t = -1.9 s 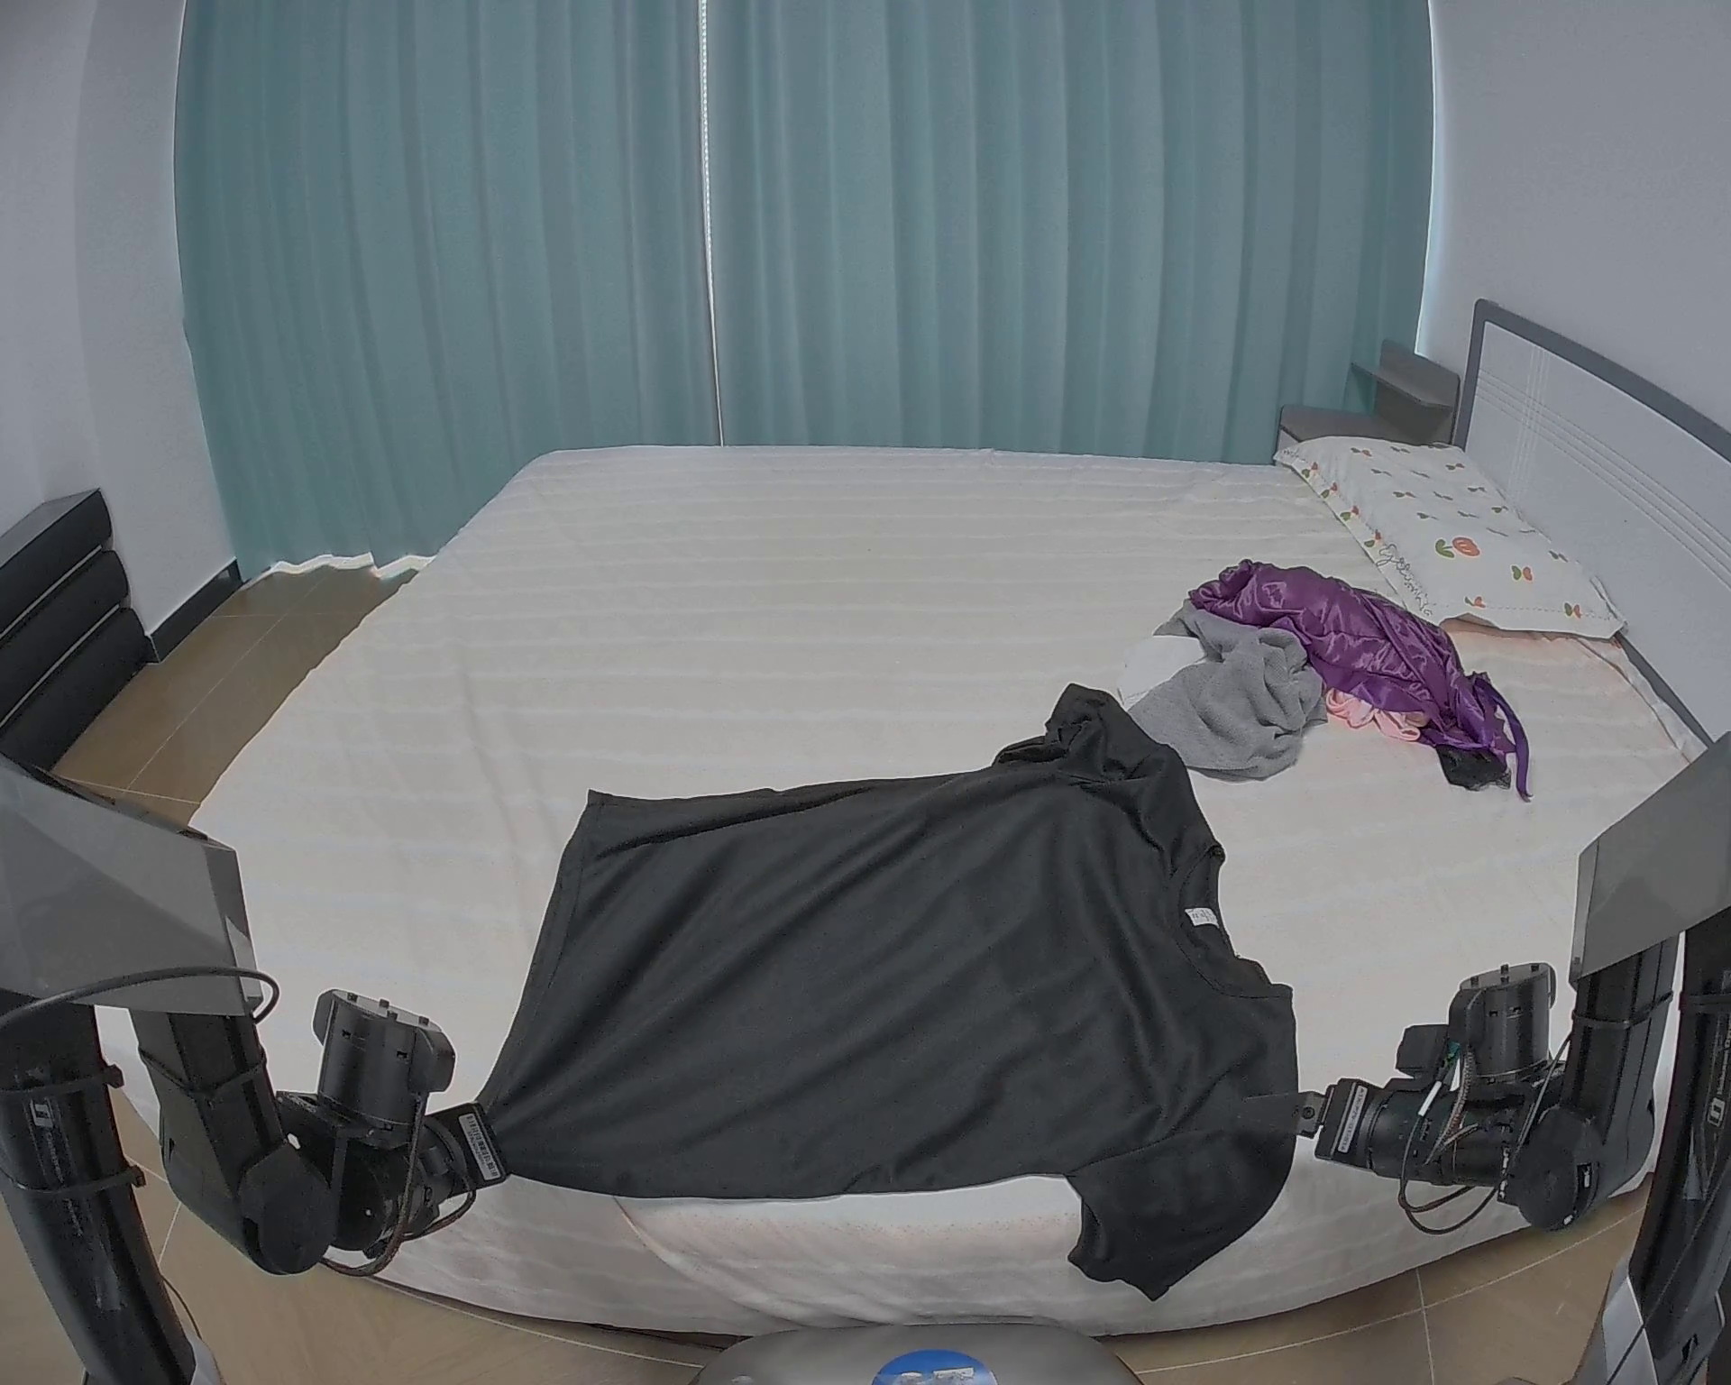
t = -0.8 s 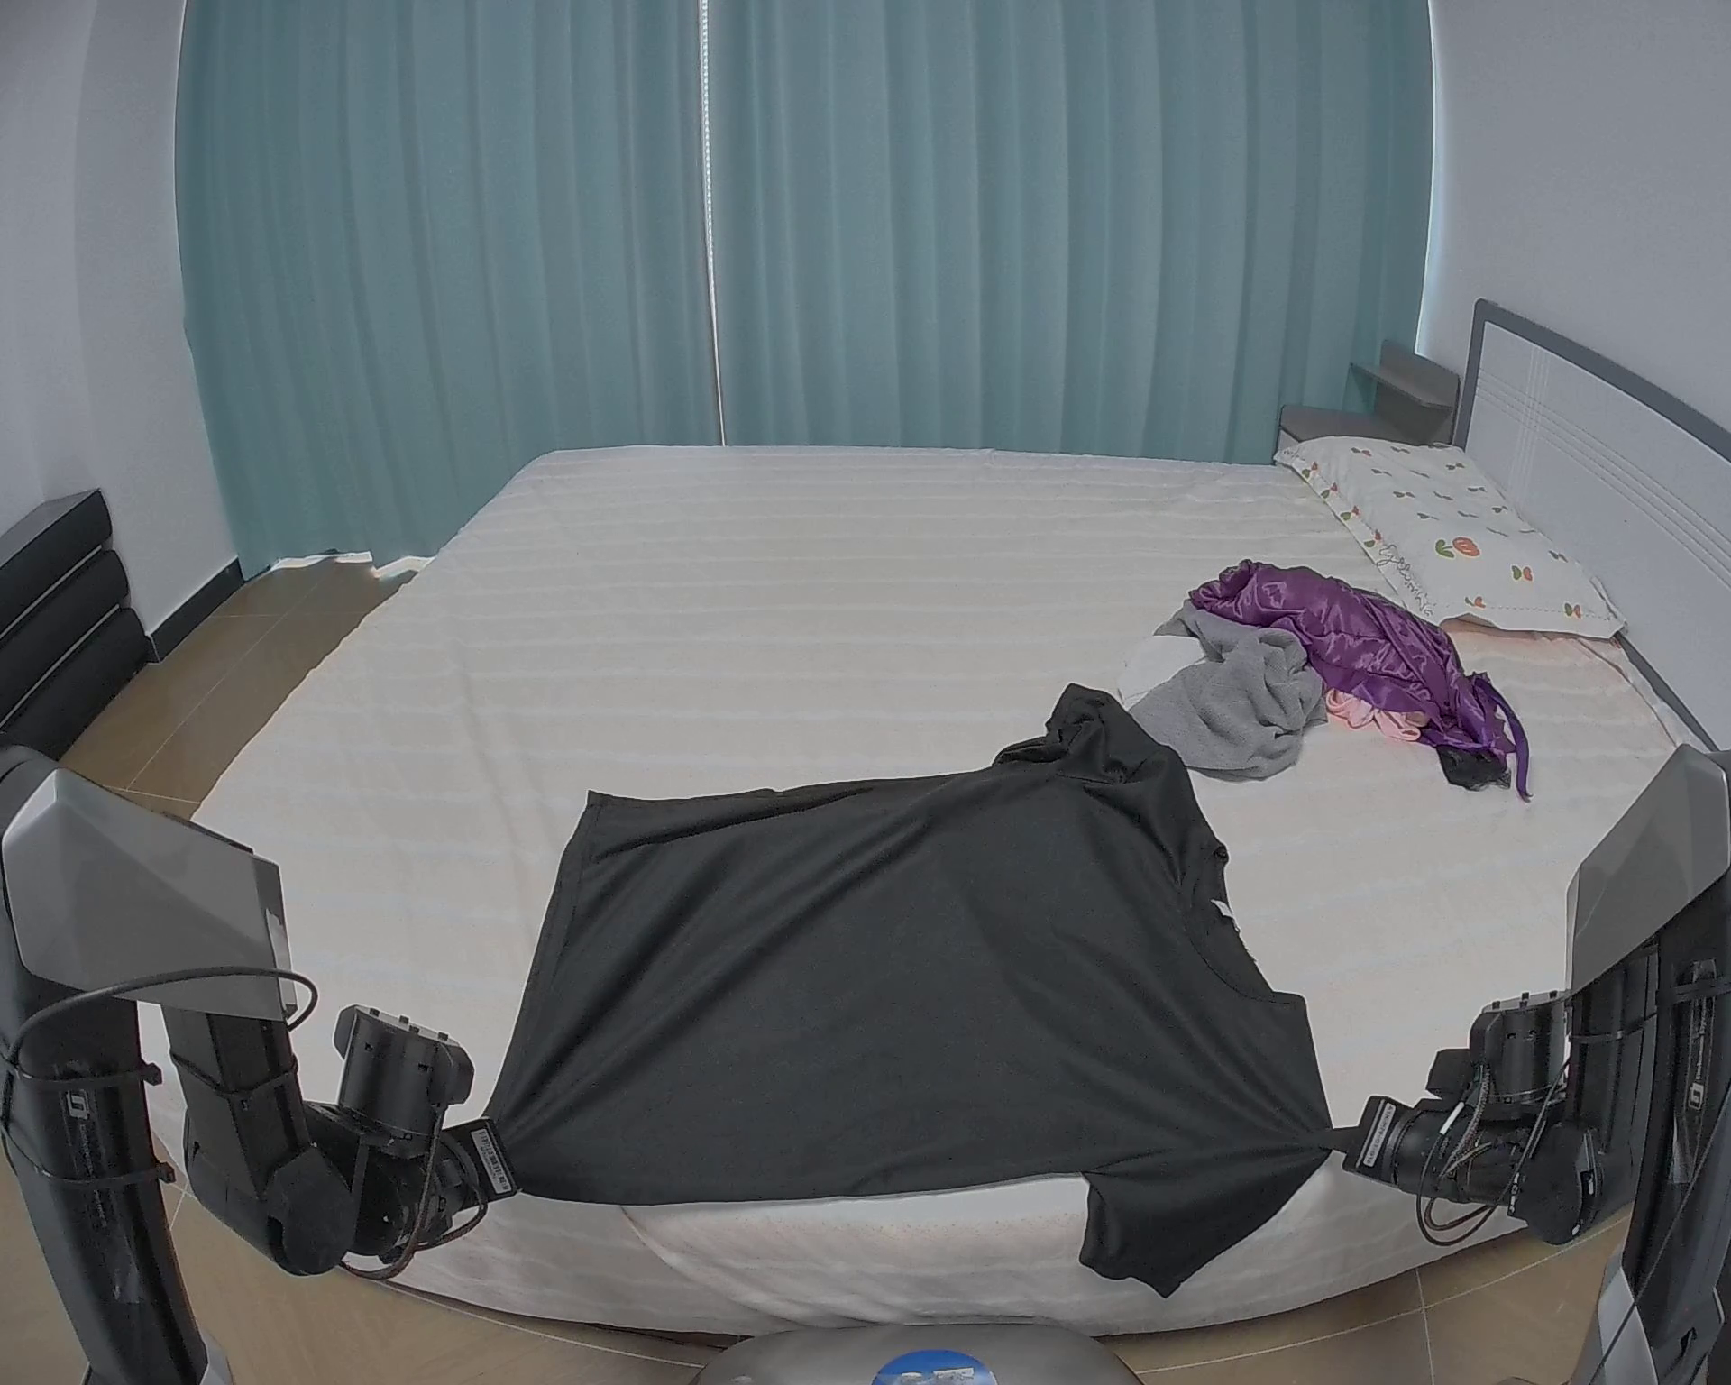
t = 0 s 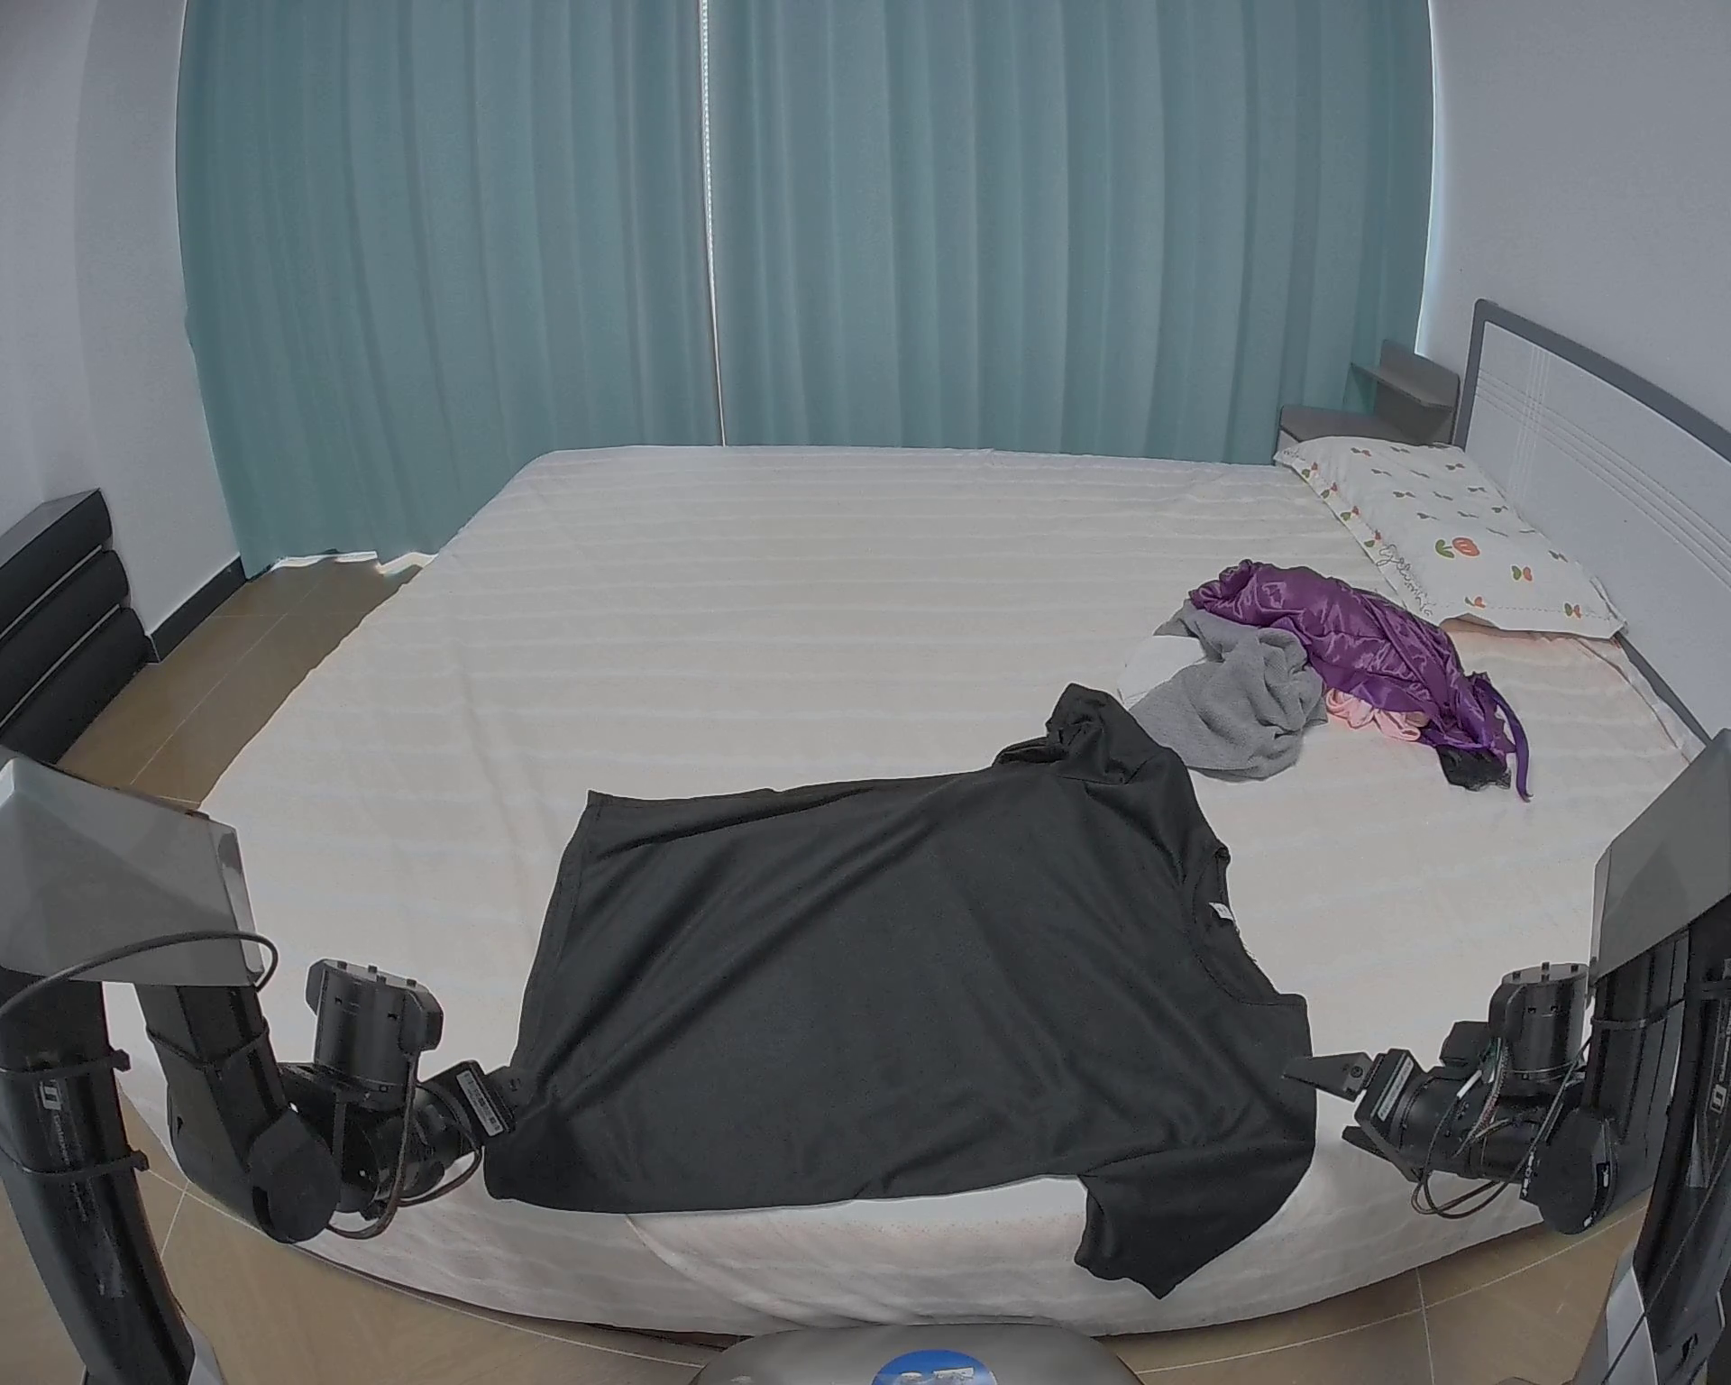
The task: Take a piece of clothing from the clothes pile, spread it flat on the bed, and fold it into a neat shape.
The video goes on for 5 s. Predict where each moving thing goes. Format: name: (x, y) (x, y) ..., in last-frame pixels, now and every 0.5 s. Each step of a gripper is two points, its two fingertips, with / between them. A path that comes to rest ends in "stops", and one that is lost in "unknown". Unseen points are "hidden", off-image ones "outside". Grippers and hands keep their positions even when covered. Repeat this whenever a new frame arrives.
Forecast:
black t-shirt: (917, 993) (923, 995) (936, 1001) (955, 1009) (956, 1024) (957, 1039) stops
robot's left gripper: (422, 1132)/(523, 1082) (423, 1076)/(508, 1000) (424, 1071)/(505, 991) (434, 1068)/(512, 986) (435, 1067)/(514, 985) (462, 984)/(538, 898) (538, 838)/(613, 758) (595, 819)/(670, 756) (605, 842)/(679, 785) (590, 840)/(663, 784) (618, 831)/(636, 817)
robot's right gripper: (1292, 1073)/(1349, 1133) (1288, 1026)/(1332, 1103) (1287, 1025)/(1332, 1101) (1287, 1031)/(1331, 1108) (1286, 1035)/(1331, 1112) (1282, 1036)/(1327, 1112) stops

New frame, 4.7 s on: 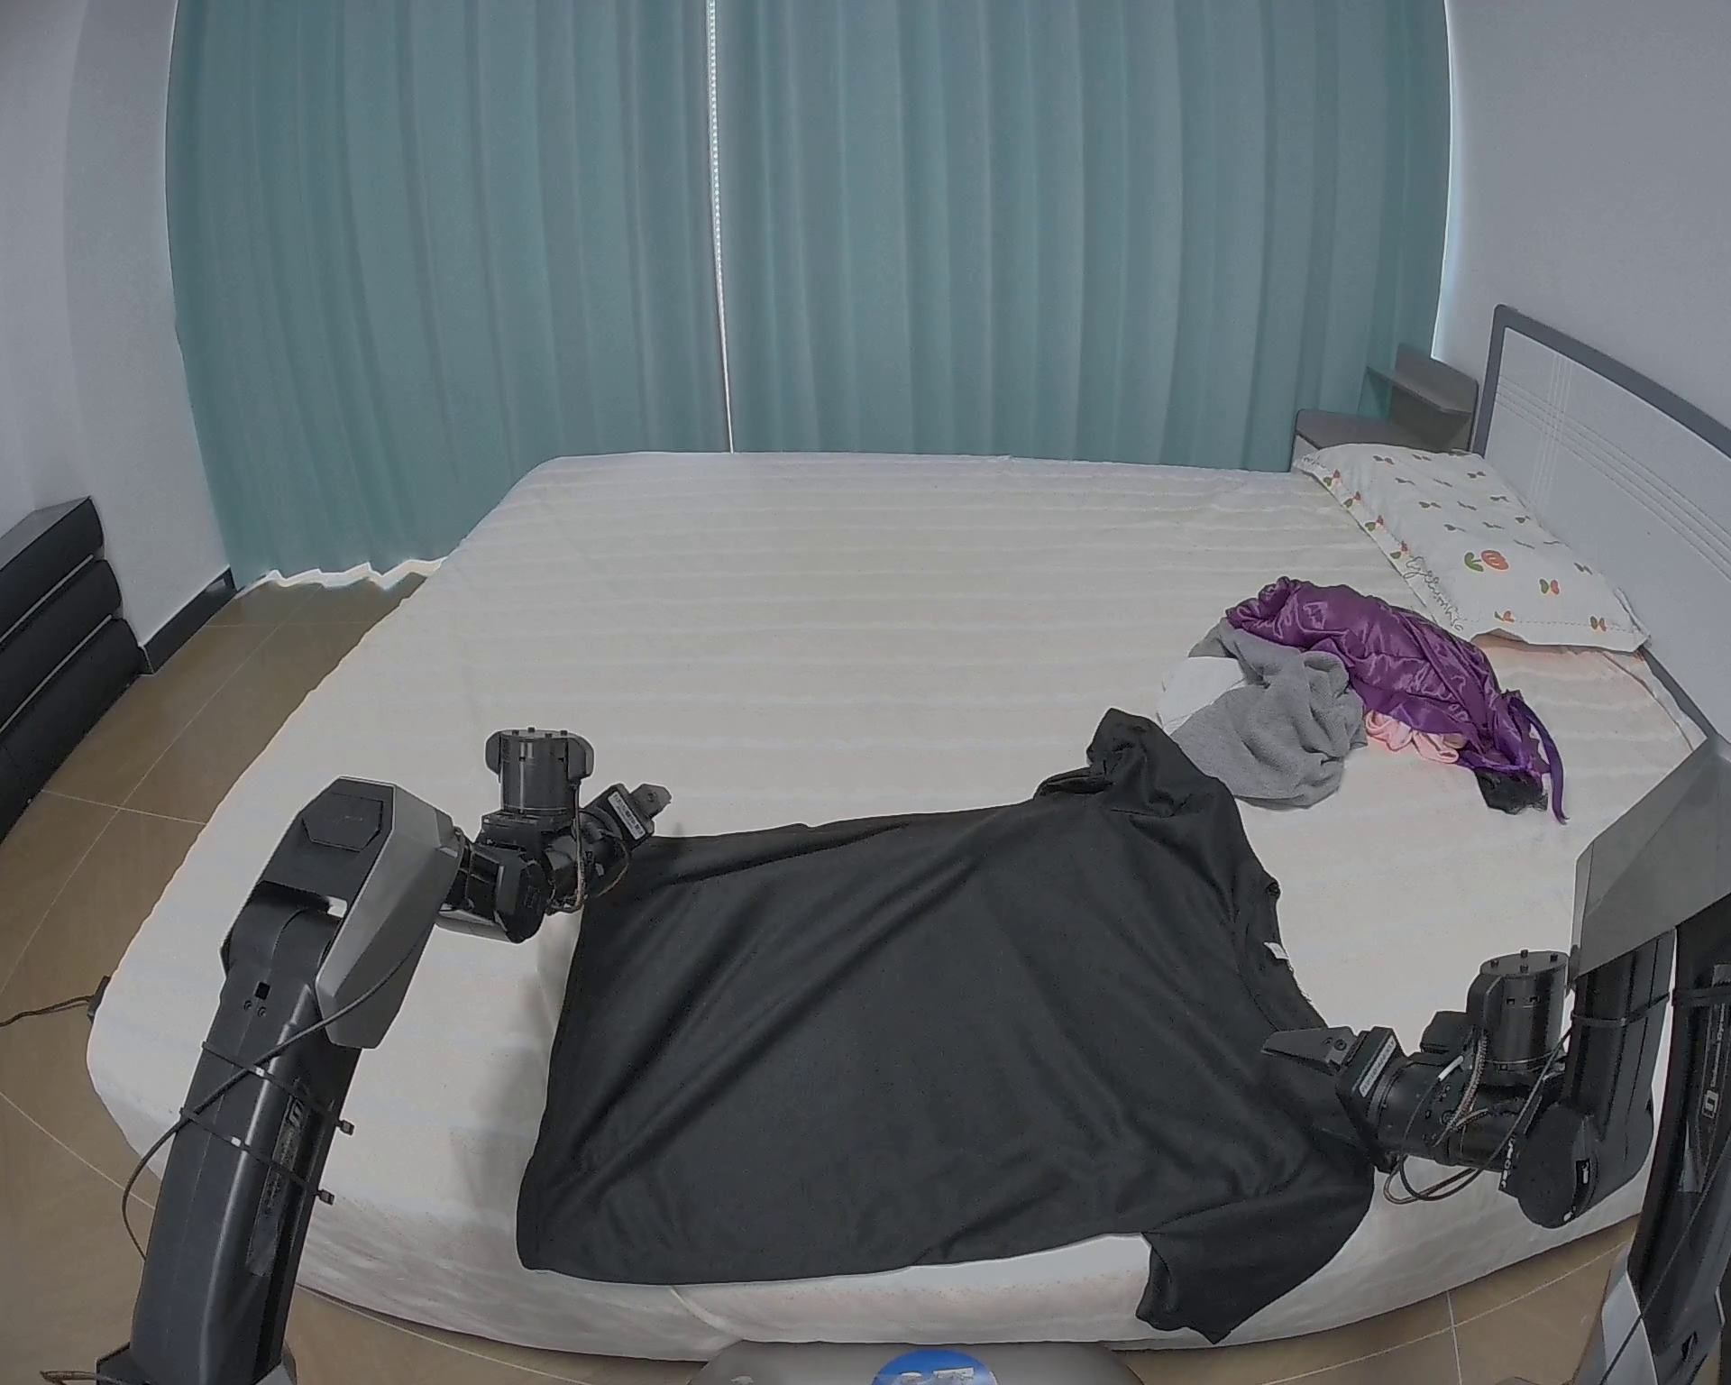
robot's left gripper: (590, 851)/(663, 795) (606, 807)/(611, 804) (582, 779)/(586, 776) (560, 762)/(564, 759) stops
robot's right gripper: (1273, 1045)/(1319, 1120) (1273, 1045)/(1319, 1120) (1273, 1044)/(1319, 1119) (1273, 1044)/(1320, 1120) (1272, 945)/(1320, 1019) (1212, 818)/(1277, 884) (1182, 778)/(1249, 834) (1209, 800)/(1251, 836) (1233, 809)/(1236, 812) (1191, 787)/(1250, 839) (1208, 820)/(1212, 823)

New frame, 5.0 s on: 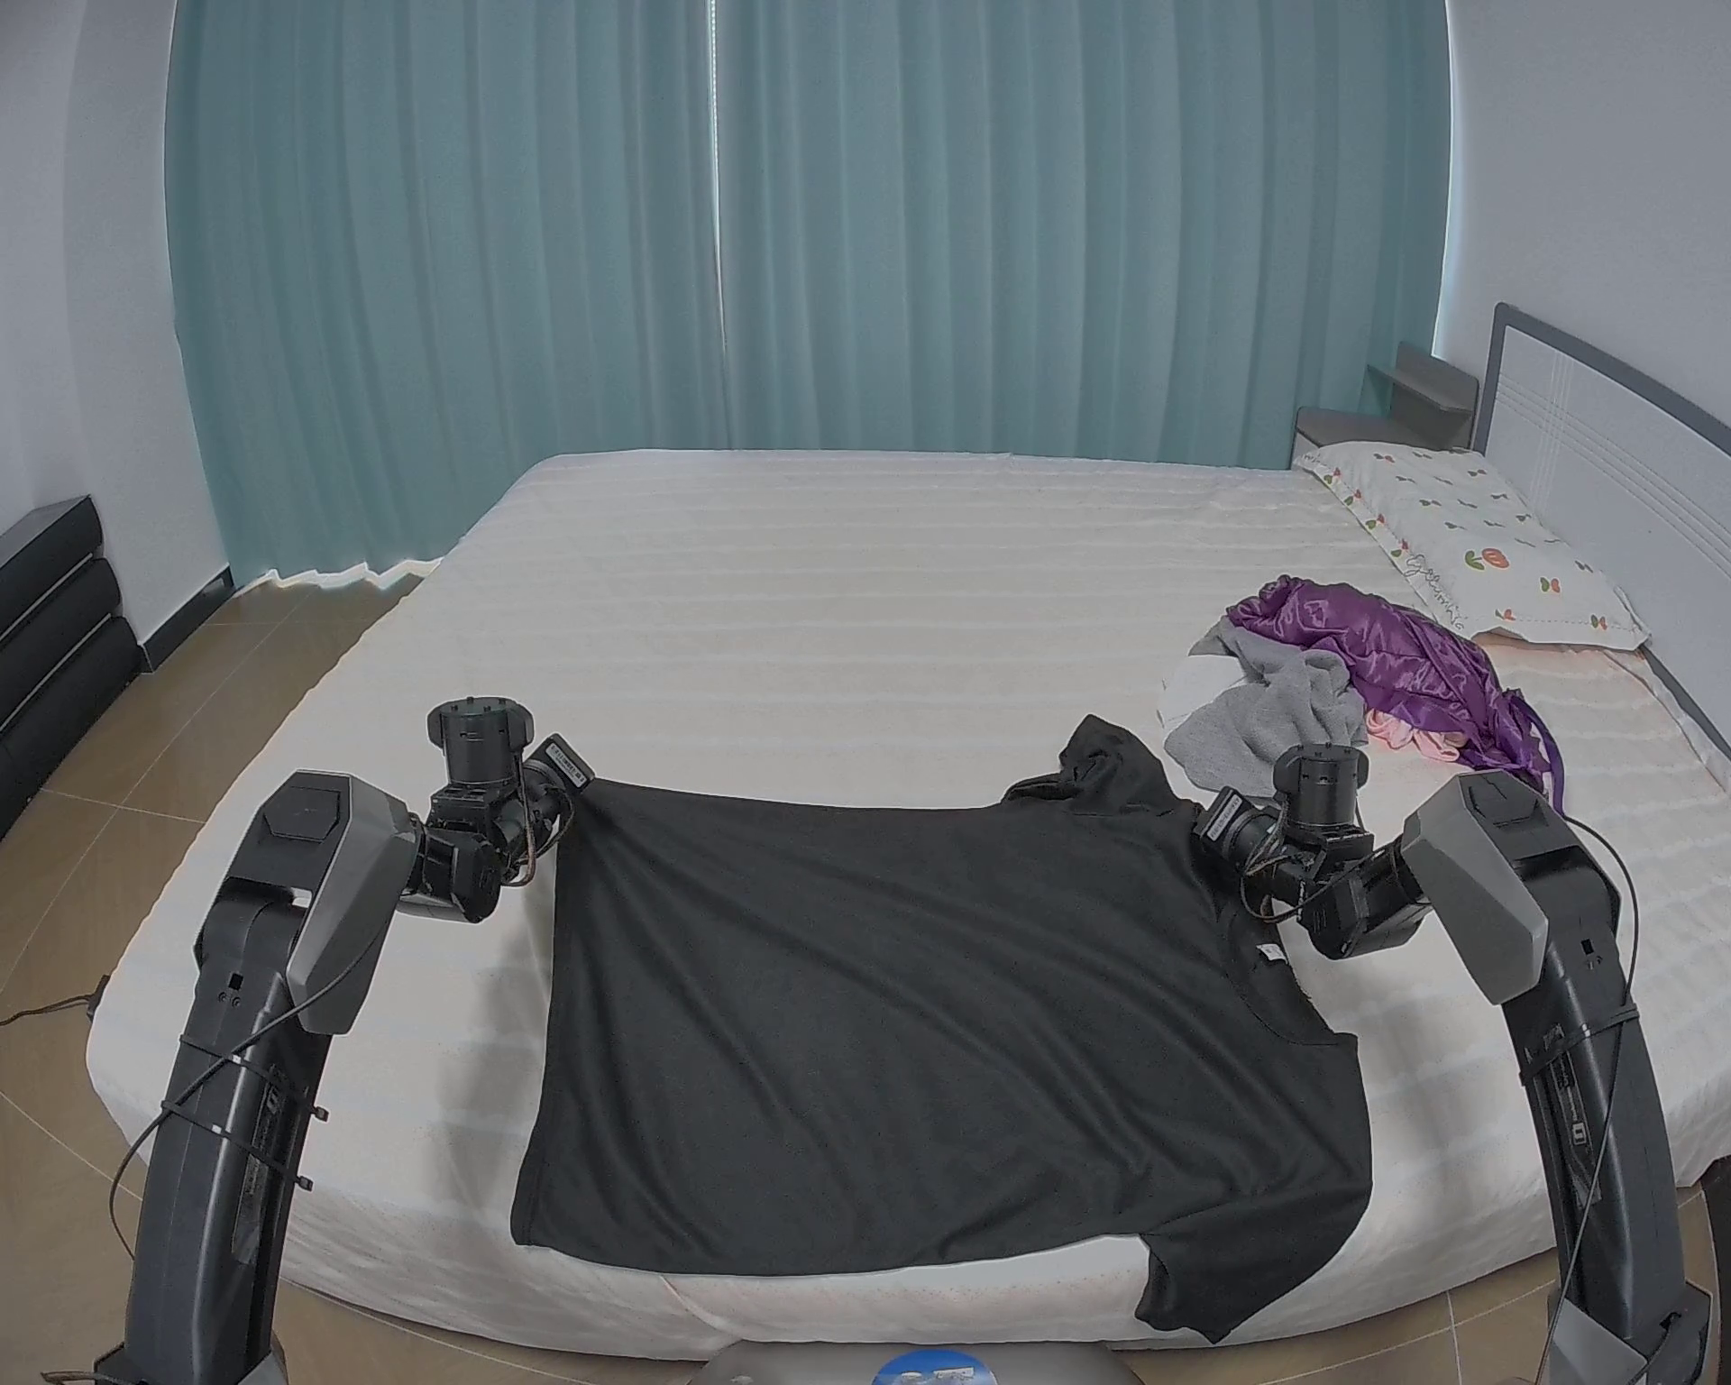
black t-shirt: (939, 1031) (940, 1013) (942, 996) (945, 984) (948, 993) (951, 1003) (952, 1007) (952, 1008) (952, 1009) (952, 1009) (949, 986)
robot's left gripper: (559, 769)/(563, 765) (559, 763)/(563, 760) (559, 732)/(563, 728) (561, 698)/(565, 695) (566, 712)/(570, 709) (571, 767)/(575, 764) (551, 790)/(604, 754) (524, 796)/(593, 742) (507, 846)/(573, 778) (486, 1009)/(556, 924) (489, 1108)/(555, 1014)
robot's right gripper: (1208, 820)/(1212, 823) (1240, 790)/(1243, 793) (1267, 744)/(1271, 747) (1288, 735)/(1292, 738) (1282, 741)/(1285, 744) (1267, 770)/(1270, 773) (1234, 762)/(1284, 799) (1251, 772)/(1317, 822) (1283, 854)/(1348, 911) (1304, 1001)/(1363, 1068) (1297, 1064)/(1354, 1137)

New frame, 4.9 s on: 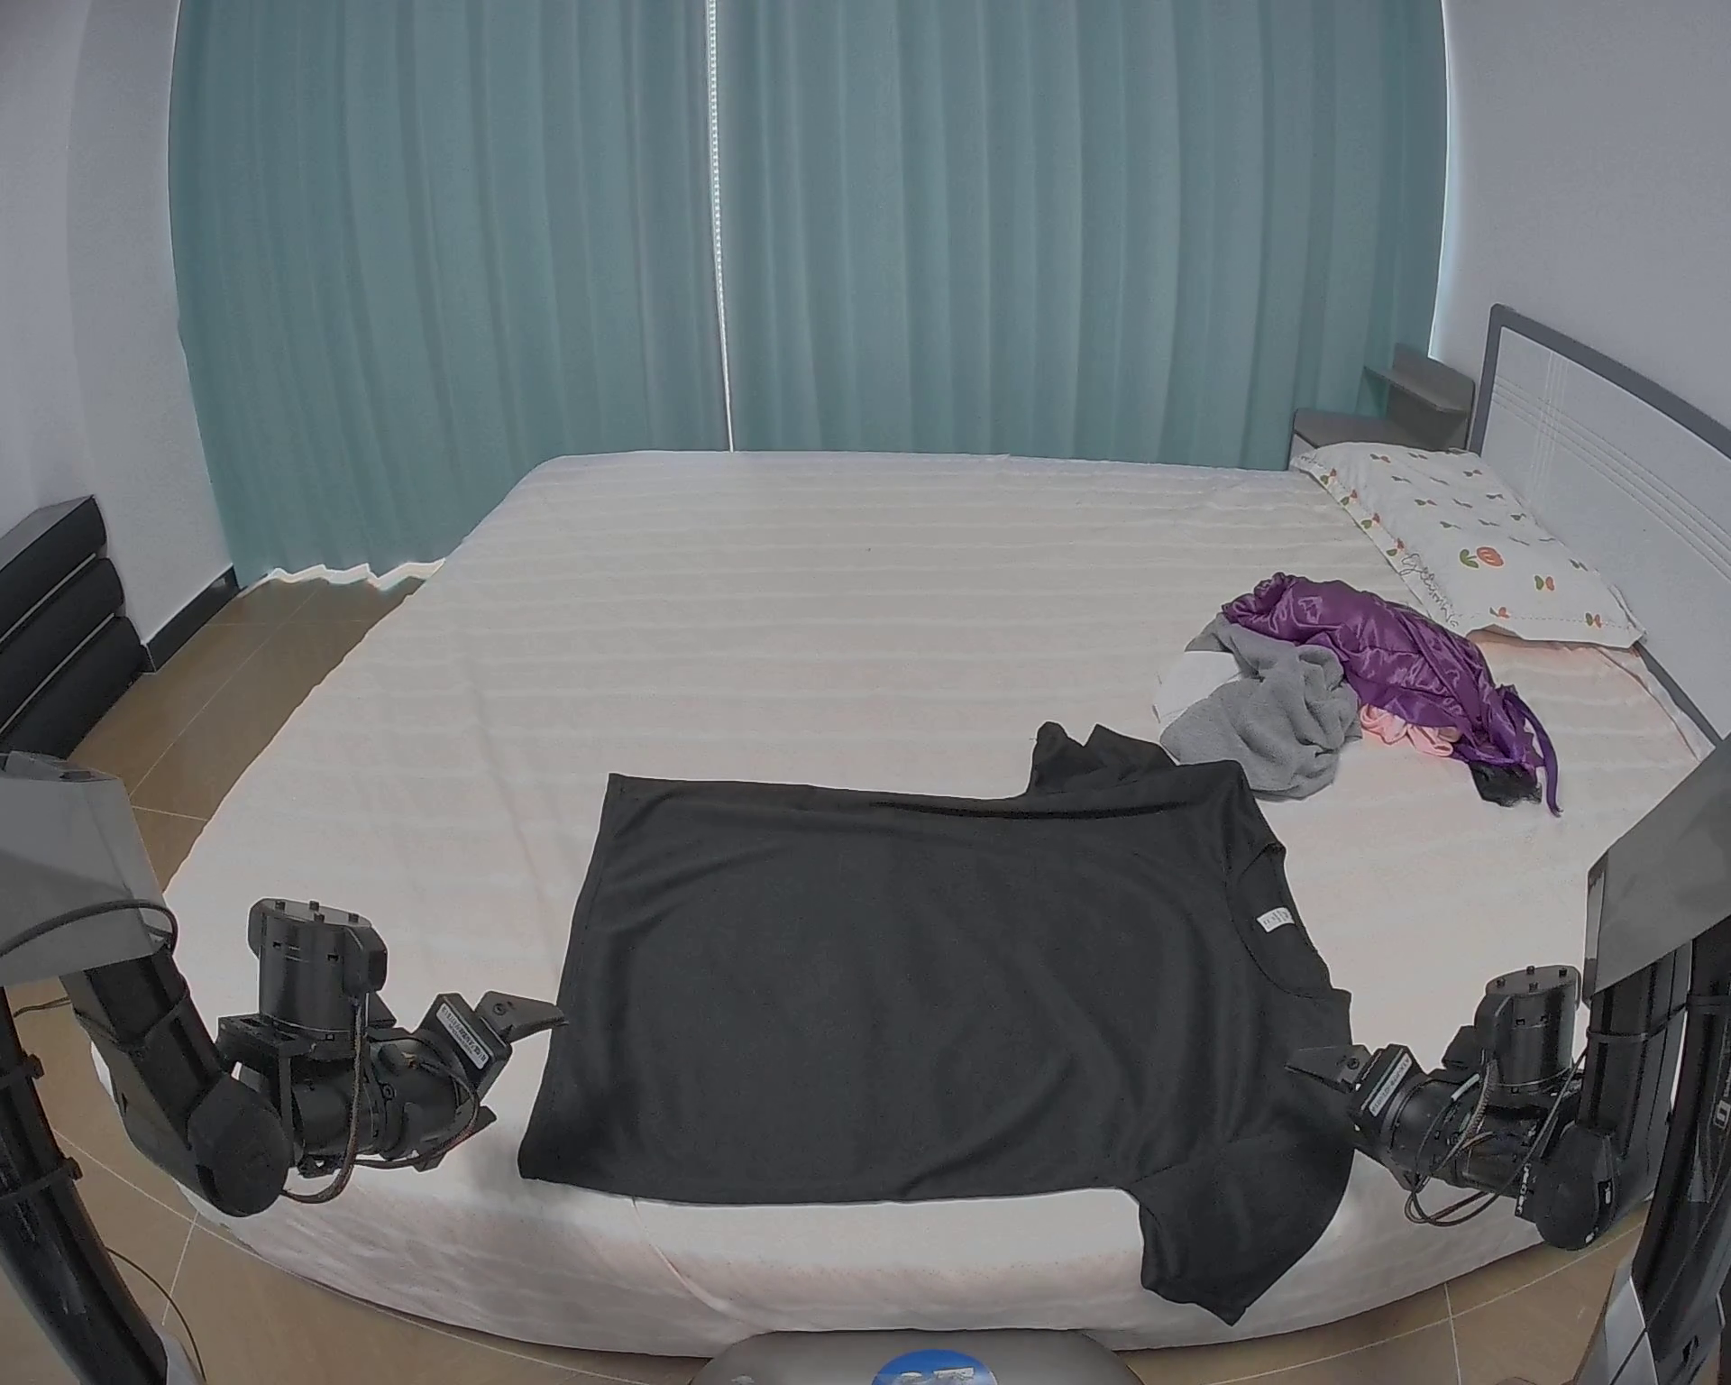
black t-shirt: (949, 993) (947, 958) (912, 955) (898, 961) (884, 967) stops
robot's left gripper: (489, 1107)/(555, 1014) (508, 1100)/(574, 1004) (525, 1095)/(592, 999) (463, 1103)/(538, 1023) (441, 1139)/(521, 1067) (441, 1142)/(520, 1070) (441, 1143)/(520, 1071) (420, 1134)/(498, 1063) (427, 1126)/(520, 1083) (459, 1111)/(560, 1086) (454, 1123)/(556, 1104)
robot's right gripper: (1298, 1062)/(1354, 1134) (1296, 1064)/(1354, 1136) (1276, 1030)/(1338, 1092) (1238, 1061)/(1301, 1117) (1212, 1078)/(1279, 1123) (1259, 1117)/(1263, 1119) (1279, 1133)/(1284, 1136) (1291, 1118)/(1294, 1120) stops

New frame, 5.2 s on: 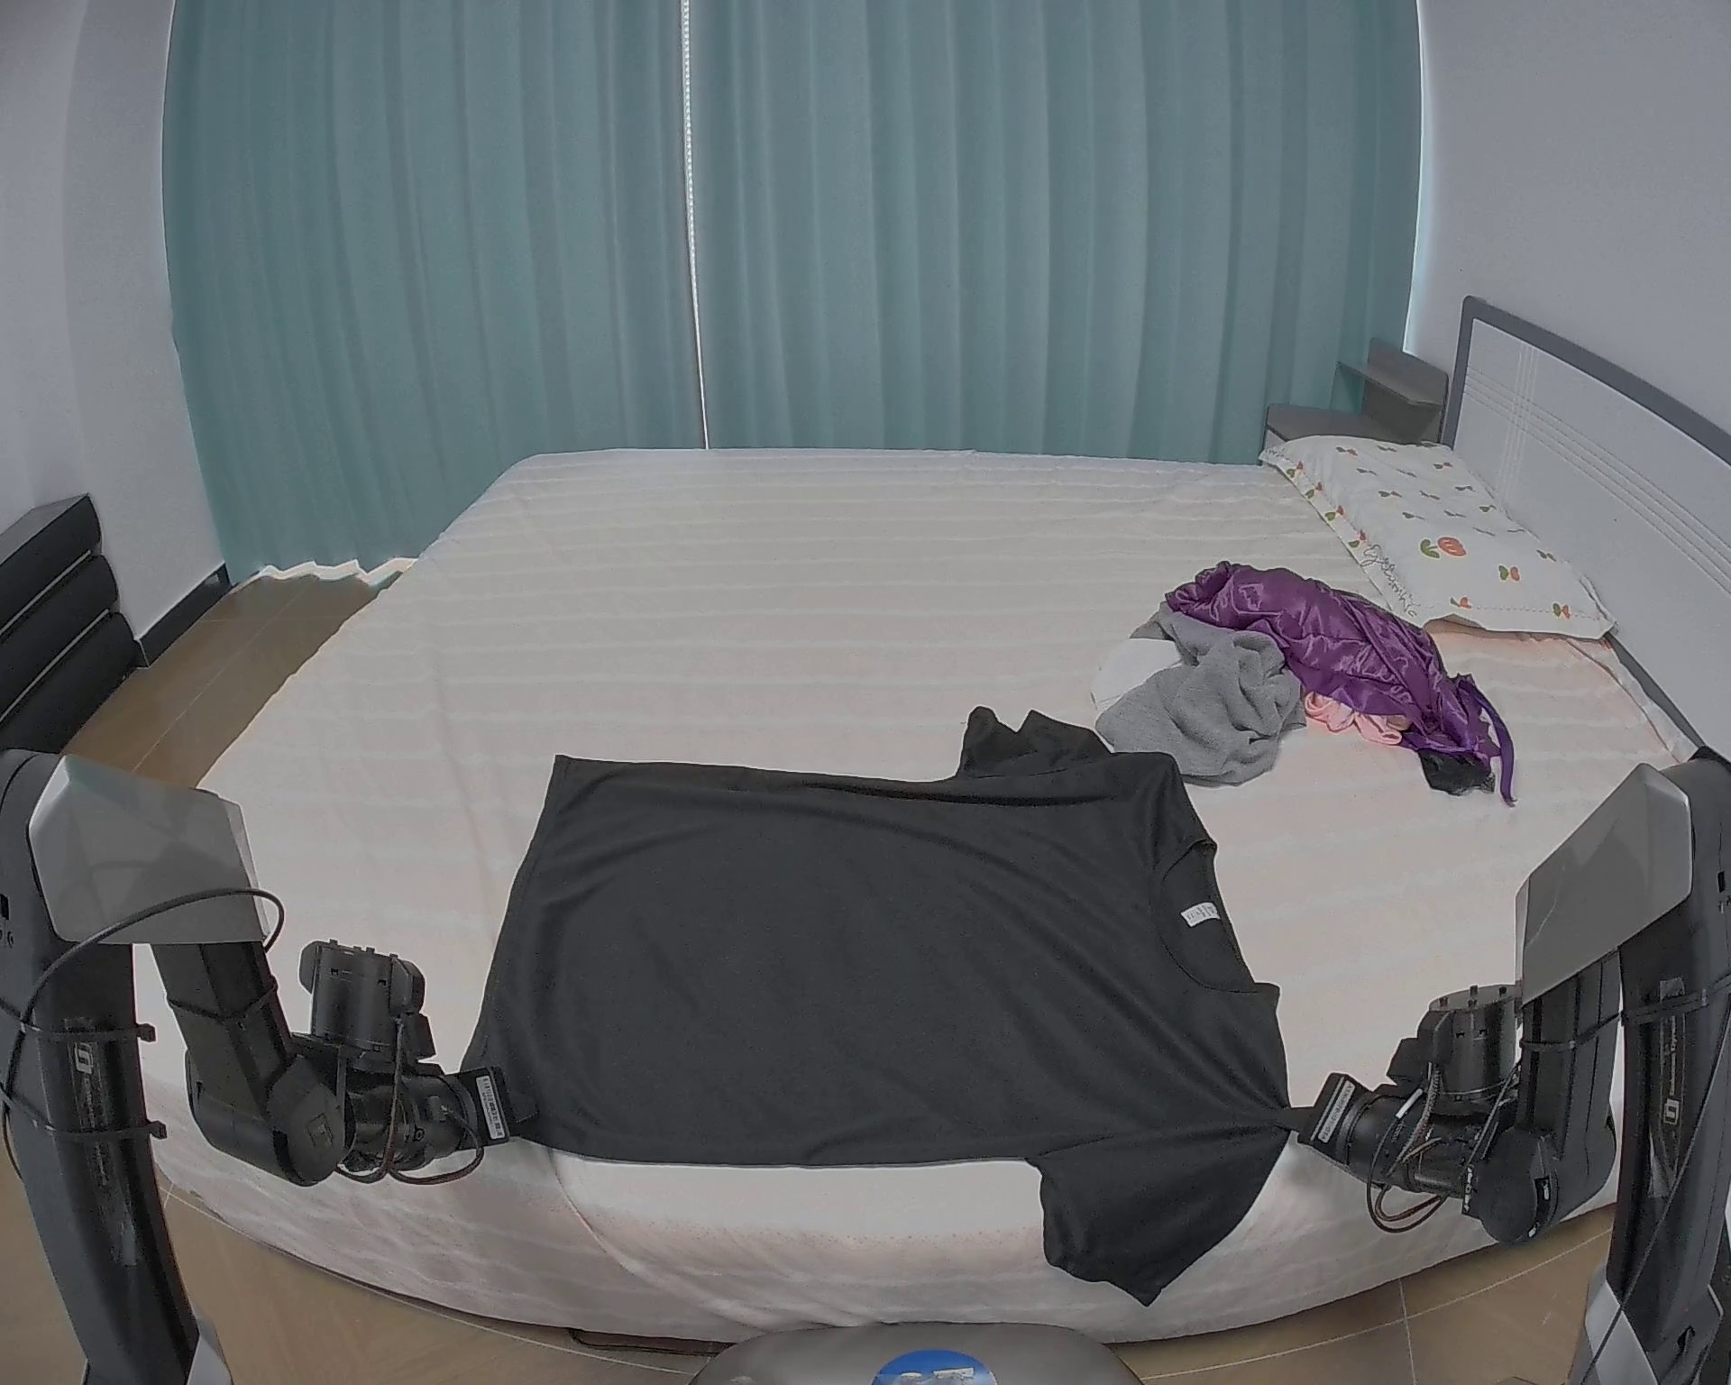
black t-shirt: (884, 968) (882, 968) (879, 964) (877, 959) (876, 958) (876, 958) (876, 958) (878, 961) (883, 971) (887, 987) (893, 1011)
robot's left gripper: (477, 1114)/(533, 1103) (477, 1113)/(484, 1112) (481, 1110)/(488, 1108) (484, 1110)/(491, 1108) (487, 1113)/(493, 1111) (487, 1113)/(494, 1110) (487, 1112)/(494, 1109) (485, 1116)/(492, 1113) (475, 1139)/(482, 1137) (471, 1155)/(478, 1153) (466, 1182)/(474, 1181)
robot's right gripper: (1287, 1117)/(1290, 1119) (1284, 1107)/(1288, 1109) (1267, 1024)/(1271, 1026) (1221, 980)/(1289, 1018) (1199, 1083)/(1272, 1103) (1164, 1091)/(1240, 1106) (1197, 1096)/(1221, 1101) (1248, 1116)/(1252, 1117) (1283, 1136)/(1287, 1137) (1305, 1174)/(1309, 1174) (1331, 1212)/(1335, 1211)

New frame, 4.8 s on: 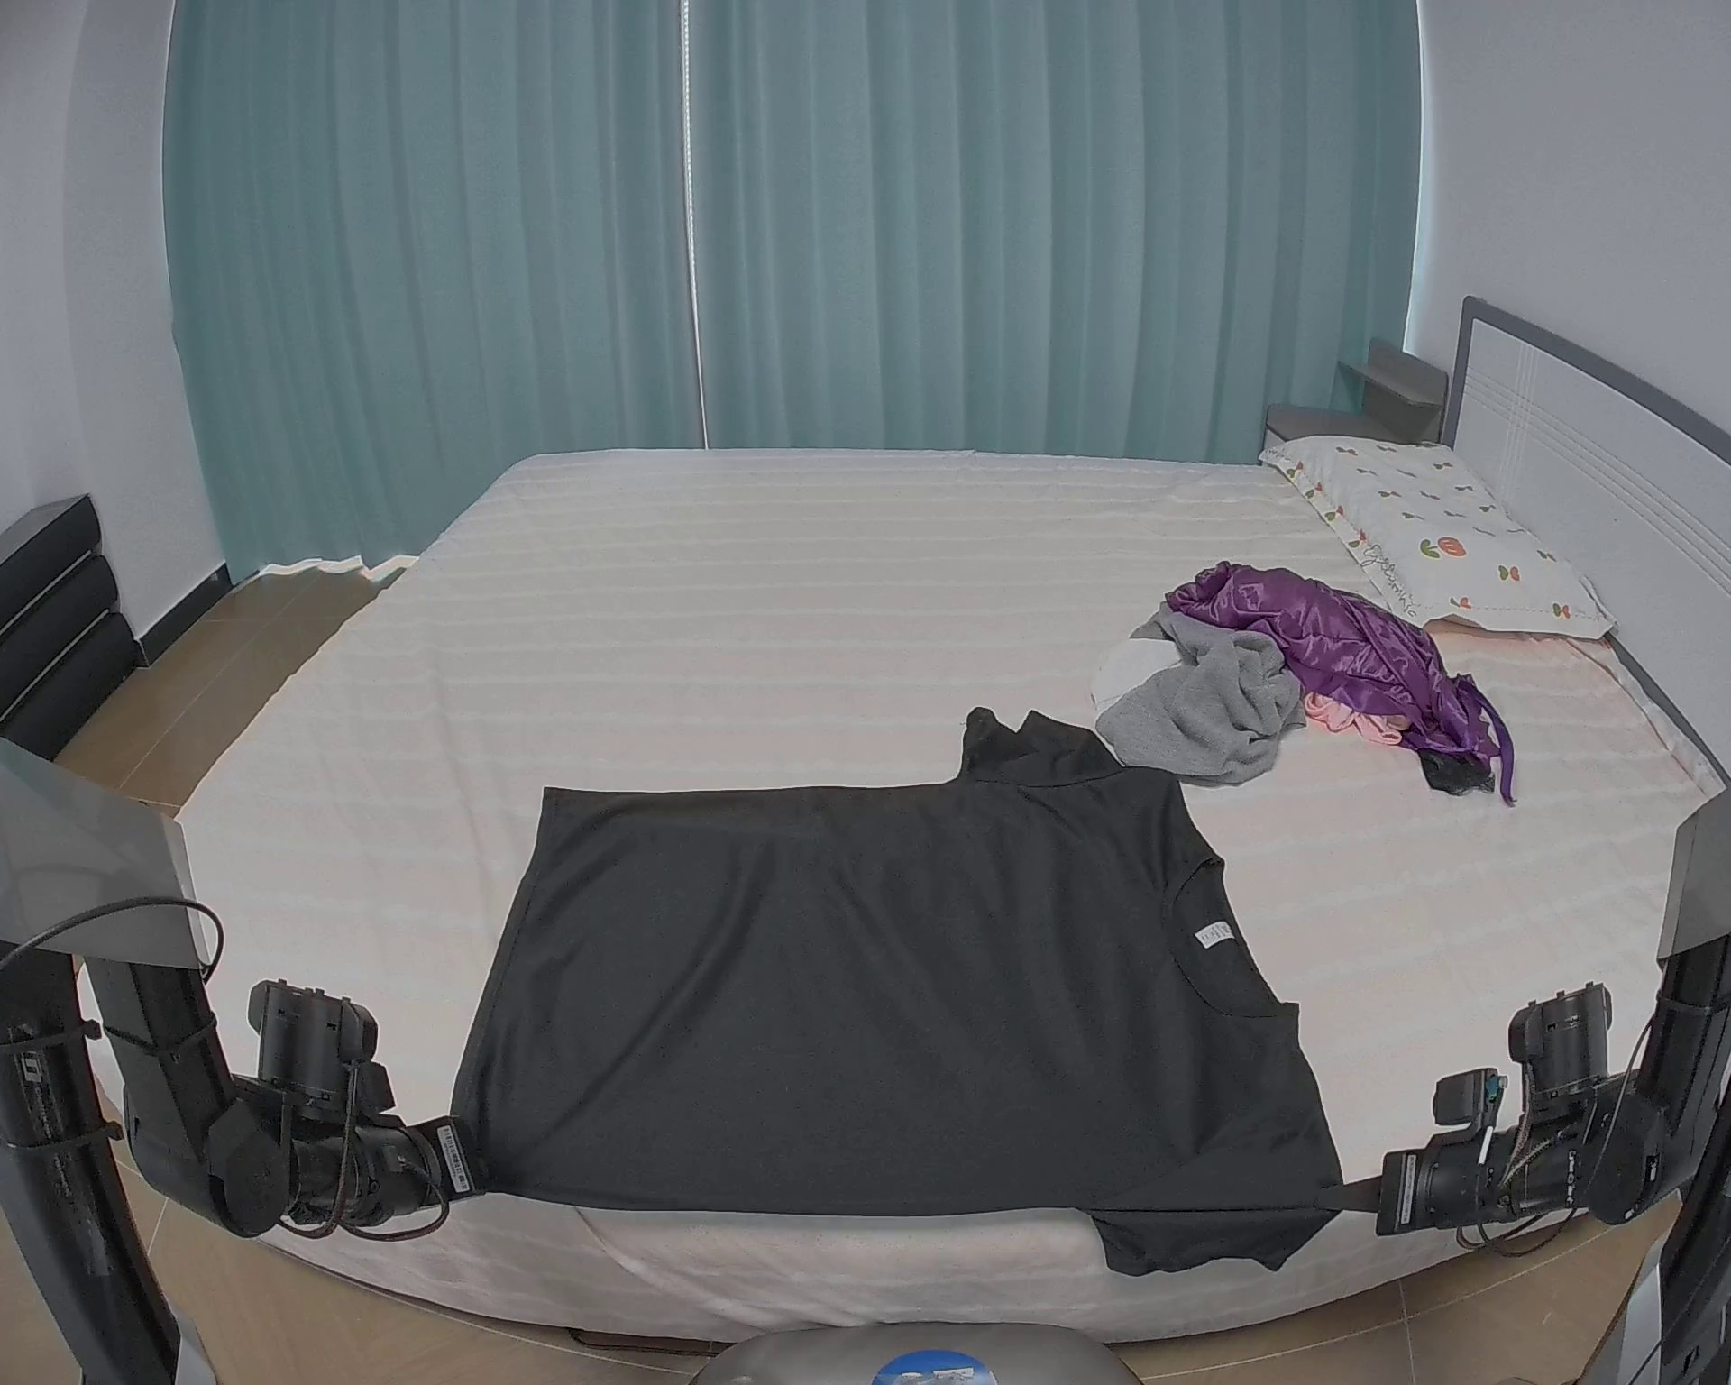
black t-shirt: (890, 998) (897, 1030) (900, 1053) (903, 1035) (905, 1007) (906, 996) stops
robot's left gripper: (472, 1167)/(479, 1165) (460, 1204)/(467, 1204) (455, 1244)/(463, 1245) (450, 1227)/(458, 1227) (460, 1104)/(467, 1103) (452, 1088)/(459, 1087) (442, 1095)/(449, 1094) (470, 1045)/(477, 1043) (498, 1028)/(505, 1026) (500, 1038)/(538, 1025) (452, 1025)/(541, 966)
robot's right gripper: (1322, 1197)/(1327, 1197) (1341, 1226)/(1345, 1225) (1353, 1243)/(1357, 1242) (1356, 1218)/(1361, 1217) (1346, 1107)/(1350, 1107) (1346, 1075)/(1351, 1075) (1351, 1081)/(1355, 1082) (1324, 1027)/(1329, 1028) (1292, 1008)/(1296, 1009) (1259, 1011)/(1286, 1020) (1240, 994)/(1305, 1045)

